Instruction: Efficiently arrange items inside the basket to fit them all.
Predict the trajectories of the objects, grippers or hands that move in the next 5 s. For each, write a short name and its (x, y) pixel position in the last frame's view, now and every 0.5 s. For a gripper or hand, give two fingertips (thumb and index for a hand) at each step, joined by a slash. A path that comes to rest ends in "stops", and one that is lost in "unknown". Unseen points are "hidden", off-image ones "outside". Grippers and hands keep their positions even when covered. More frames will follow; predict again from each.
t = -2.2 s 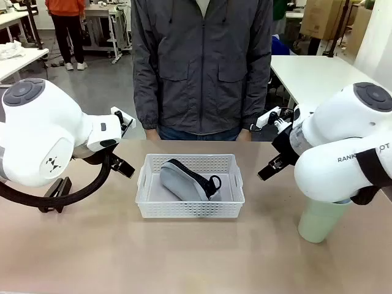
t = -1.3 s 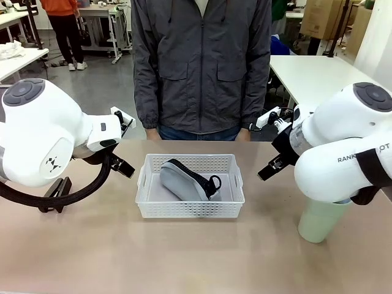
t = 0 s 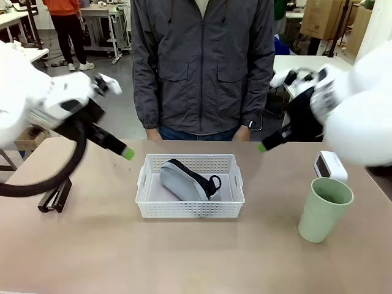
gray pouch with black zipper: (189, 183) (189, 183) (197, 179) (218, 170) (219, 181) stops
hand on the left: (162, 143)/(158, 151) (173, 151)/(166, 164) (189, 149)/(181, 165) (212, 134)/(206, 151) (216, 151)/(210, 165) (178, 138)/(173, 140) (170, 141)/(165, 148) (153, 144)/(149, 151) (151, 145)/(147, 152) (156, 144)/(152, 152) (162, 144)/(158, 151)
hand on the right: (232, 142)/(236, 151) (203, 157)/(212, 164) (192, 162)/(205, 169) (209, 155)/(223, 160) (214, 171)/(227, 175) (236, 134)/(239, 138) (236, 143)/(240, 149) (229, 143)/(234, 150) (227, 142)/(232, 150) (231, 142)/(235, 150) (235, 142)/(240, 150)
robot's left gripper: (128, 154)/(111, 143) (14, 100)/(13, 101) outside outside outside stops
robot's right gripper: (283, 134)/(261, 145) (366, 98)/(357, 93) outside outside outside outside outside outside (377, 135)/(350, 125) (382, 141)/(352, 134) (371, 142)/(342, 136)

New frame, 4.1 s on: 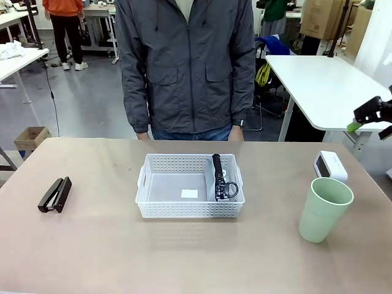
white digital clock: (330, 168) (330, 168) (330, 168) (330, 168) (330, 168) (330, 168) (330, 168) (332, 168) (333, 168) (341, 152) (359, 128)
hand on the left: (151, 145)/(147, 153) (157, 144)/(153, 152) (164, 143)/(159, 151) (169, 143)/(164, 150) (169, 142)/(165, 150) (169, 142)/(165, 150) (169, 142)/(164, 150) (167, 143)/(163, 150) (170, 143)/(166, 151) (173, 143)/(169, 150) (174, 142)/(170, 149)
hand on the right: (227, 142)/(232, 149) (232, 142)/(236, 150) (236, 143)/(240, 150) (239, 143)/(244, 150) (238, 142)/(242, 150) (236, 142)/(241, 150) (235, 142)/(239, 149) (235, 142)/(239, 149) (237, 142)/(242, 149) (240, 142)/(245, 150) (241, 143)/(246, 150)
robot's right gripper: (379, 138)/(349, 130) (381, 141)/(351, 134) (367, 143)/(339, 136) (352, 150)/(324, 145) (345, 165)/(317, 162) (347, 173)/(319, 170) (341, 173)/(322, 171) (338, 175)/(326, 174) (339, 175)/(324, 173) (342, 160)/(327, 158) (369, 124)/(353, 124)

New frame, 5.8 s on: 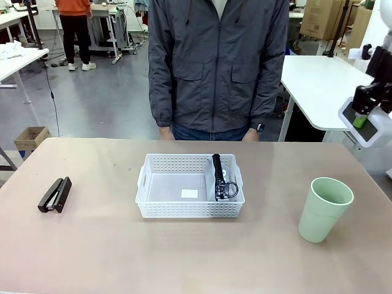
white digital clock: (366, 122) (360, 111) (290, 113) (239, 119) (217, 131) (196, 144) (185, 158) (181, 172) (179, 181) stops
robot's right gripper: (374, 125)/(357, 126) (362, 109)/(346, 112) (290, 93)/(276, 100) (223, 136)/(210, 143) (198, 143)/(187, 151) (198, 146)/(187, 154) (184, 157)/(174, 166) (183, 174)/(173, 183) (186, 180)/(176, 189) (186, 179)/(176, 188) (187, 175)/(173, 189)

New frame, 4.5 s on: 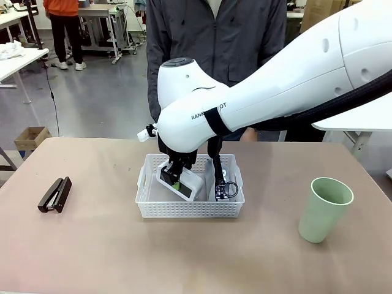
white digital clock: (180, 181) (179, 184) (179, 186) (179, 186) (179, 186) (179, 185) (179, 185) (183, 185) (192, 183) (196, 183) (199, 183)
hand on the left: outside outside outside outside outside outside (182, 135)/(177, 140) (181, 136)/(181, 143) (183, 154)/(184, 168) (177, 153)/(176, 166) (168, 148)/(165, 158)
hand on the right: (239, 142)/(244, 149) (239, 142)/(244, 149) (238, 142)/(243, 149) (233, 139)/(237, 147) (228, 136)/(232, 144) (224, 134)/(226, 142) (219, 131)/(220, 140) (196, 126)/(196, 138) (179, 144)/(186, 168) (192, 146)/(200, 167) (213, 144)/(219, 158)
robot's right gripper: (186, 179)/(176, 188) (187, 175)/(173, 189) (189, 165)/(171, 181) (202, 150)/(182, 157) (202, 150)/(182, 157) (202, 145)/(181, 149) (243, 114)/(227, 102) (369, 99)/(388, 64) outside outside outside

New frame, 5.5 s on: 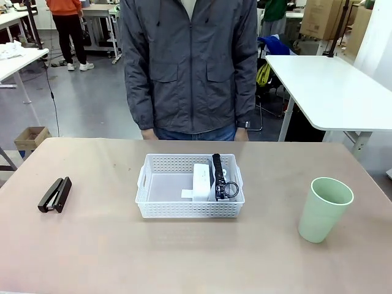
hand on the left: (159, 142)/(154, 149) (146, 145)/(142, 153) (149, 144)/(145, 152) (153, 143)/(148, 151) (162, 142)/(157, 149) (171, 141)/(167, 148) (181, 140)/(176, 148) (176, 140)/(171, 148) (172, 141)/(168, 148) stops
hand on the right: (233, 143)/(238, 150) (232, 140)/(236, 148) (231, 141)/(236, 149) (230, 142)/(235, 149) (235, 142)/(240, 149) (241, 142)/(245, 149) (251, 144)/(255, 151) (248, 144)/(252, 152) (244, 144)/(248, 152) stops
robot's left gripper: outside outside (8, 128)/outside (18, 163)/outside (29, 154)/outside (42, 149)/(7, 148) (57, 162)/(25, 163) (63, 180)/(31, 181) (63, 188)/(31, 190) (67, 192)/(37, 194) (69, 195)/(39, 196)

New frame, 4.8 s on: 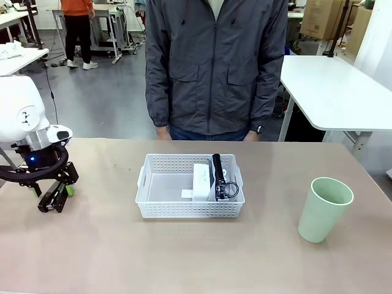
black stapler: (55, 195) (55, 195) (48, 185) (41, 174) (43, 162) (52, 149) (60, 136) (130, 149) (159, 175) (163, 187) (163, 191)
robot's left gripper: (69, 194)/(39, 196) (62, 198)/(49, 198) (57, 196)/(53, 196) (58, 188)/(44, 189) (24, 140)/(10, 143) (21, 141)/(7, 145) (50, 133)/(38, 135) (150, 148)/(140, 145) (169, 180)/(160, 176) (172, 192)/(165, 185) (172, 195)/(161, 183)

